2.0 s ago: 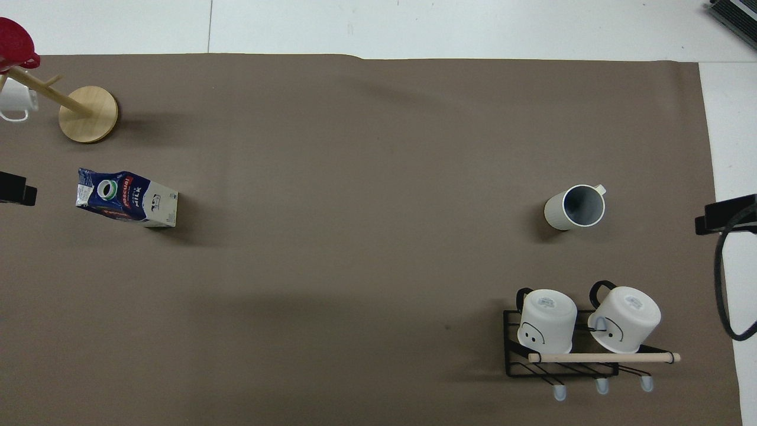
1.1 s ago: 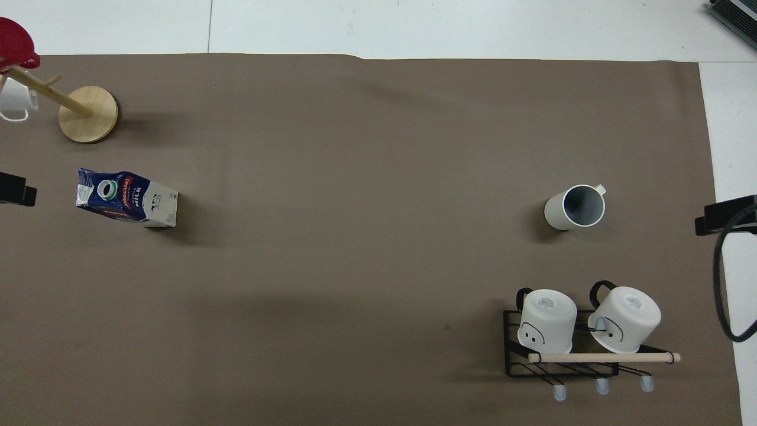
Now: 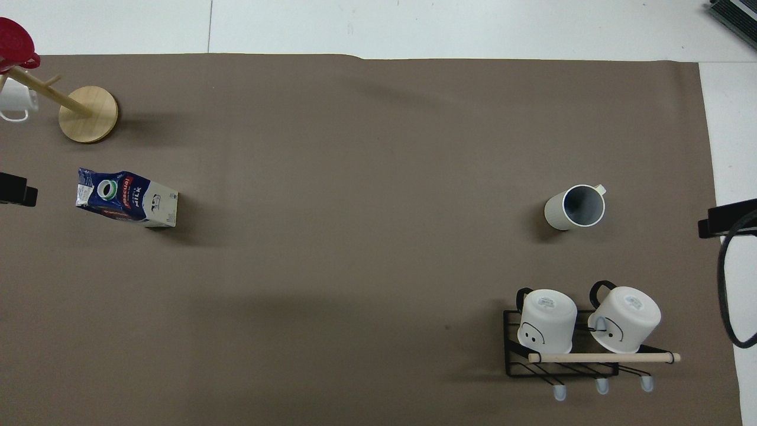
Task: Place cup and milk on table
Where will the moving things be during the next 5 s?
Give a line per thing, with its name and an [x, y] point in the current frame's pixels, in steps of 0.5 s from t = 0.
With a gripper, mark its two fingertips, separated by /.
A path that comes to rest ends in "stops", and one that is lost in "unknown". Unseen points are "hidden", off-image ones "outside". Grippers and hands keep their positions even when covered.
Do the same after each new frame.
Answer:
blue and white milk carton: [128, 198] [128, 198] [128, 198] [128, 198] [128, 198] [128, 198] [128, 198] [127, 196] [121, 190] [116, 184] [115, 182]
left gripper: [37, 189]/[34, 204] [37, 189]/[34, 204] [37, 188]/[34, 203] [48, 165]/[46, 179] [61, 155]/[60, 168] [109, 152]/[109, 167] [124, 166]/[122, 182] [133, 172]/[130, 187] [124, 168]/[122, 183] [118, 163]/[116, 177] [117, 161]/[115, 176]
right gripper: [699, 221]/[700, 237] [699, 221]/[700, 237] [696, 208]/[697, 222] [630, 197]/[631, 212] [596, 193]/[597, 210] [558, 203]/[561, 219] [559, 209]/[562, 223] [561, 213]/[564, 224] [565, 211]/[568, 219] [548, 209]/[551, 217] [497, 215]/[501, 223]

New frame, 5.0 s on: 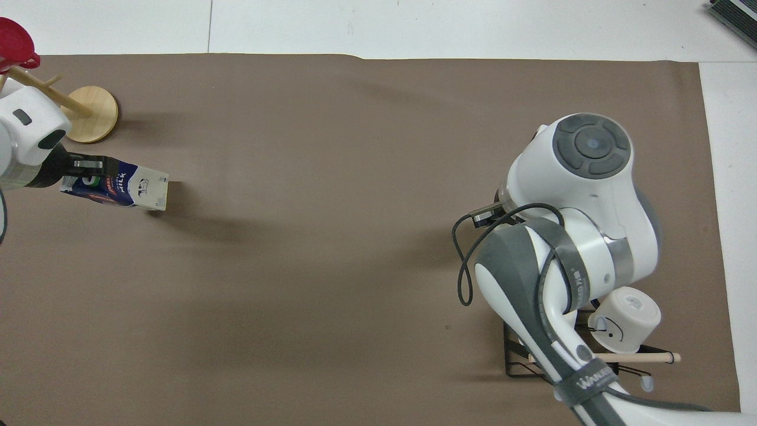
blue and white milk carton: [115, 182] [110, 179] [104, 181] [102, 181] [102, 181] [117, 178] [156, 178] [222, 188] [262, 195] [303, 202] [324, 211]
left gripper: [117, 161]/[115, 176] [111, 159]/[110, 174] [104, 158]/[102, 174] [102, 157]/[100, 174] [102, 157]/[99, 174] [119, 154]/[117, 170] [162, 154]/[159, 171] [235, 164]/[233, 181] [277, 170]/[276, 188] [325, 177]/[323, 193] [349, 185]/[347, 202]
right gripper: [500, 214]/[504, 222] [430, 226]/[435, 233] [383, 225]/[389, 231] [369, 226]/[375, 232] [368, 226]/[374, 232] [367, 227]/[374, 234] [365, 223]/[377, 235] [414, 196]/[420, 211] [447, 179]/[448, 196] [586, 160]/[587, 178] [643, 169]/[643, 187]

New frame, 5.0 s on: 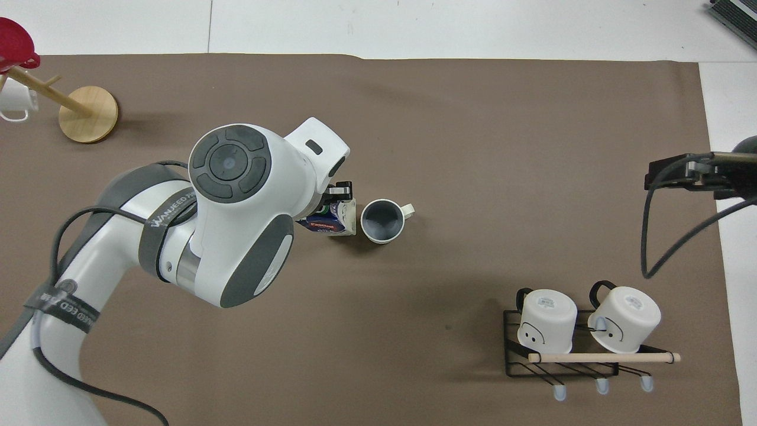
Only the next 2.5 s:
left gripper: [351, 186]/[349, 202] [352, 186]/[350, 202] [355, 186]/[353, 204] [336, 175]/[336, 194] [225, 168]/[225, 187] [118, 174]/[118, 193]
right gripper: [647, 170]/[647, 188] [682, 180]/[682, 195] [697, 201]/[697, 216] [683, 208]/[683, 224] [671, 217]/[671, 233] [674, 222]/[674, 238]

